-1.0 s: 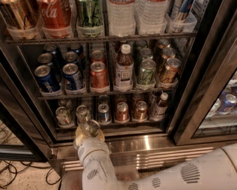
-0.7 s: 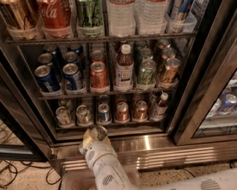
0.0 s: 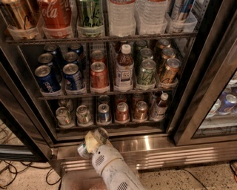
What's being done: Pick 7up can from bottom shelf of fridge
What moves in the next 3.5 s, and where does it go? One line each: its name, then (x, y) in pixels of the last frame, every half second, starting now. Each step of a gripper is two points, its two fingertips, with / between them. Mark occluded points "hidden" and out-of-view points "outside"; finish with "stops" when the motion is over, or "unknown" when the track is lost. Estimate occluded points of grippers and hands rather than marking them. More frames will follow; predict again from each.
silver and green 7up can: (93, 143) (98, 142) (103, 140) (111, 140) (108, 142) (109, 146) (112, 148) (109, 156)
robot gripper: (89, 132)/(101, 139) (95, 131)/(104, 138) (100, 130)/(107, 138) (109, 129)/(114, 137) (106, 131)/(111, 139) (106, 134)/(111, 141) (108, 136)/(113, 141) (104, 143)/(108, 146)

